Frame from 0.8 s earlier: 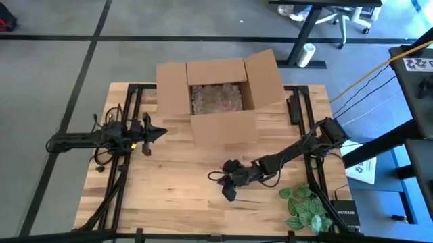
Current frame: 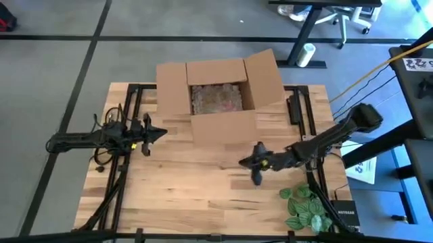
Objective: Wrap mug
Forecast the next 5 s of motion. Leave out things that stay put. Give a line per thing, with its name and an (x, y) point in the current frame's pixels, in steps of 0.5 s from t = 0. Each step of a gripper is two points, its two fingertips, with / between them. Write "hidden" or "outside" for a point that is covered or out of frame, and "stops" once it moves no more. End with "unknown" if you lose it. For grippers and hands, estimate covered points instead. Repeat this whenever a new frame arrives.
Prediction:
right gripper: (239, 163)/(239, 161) (251, 152)/(251, 150) (257, 138)/(257, 136) (258, 132)/(258, 130) (264, 128)/(264, 127) (268, 125)/(268, 124) stops

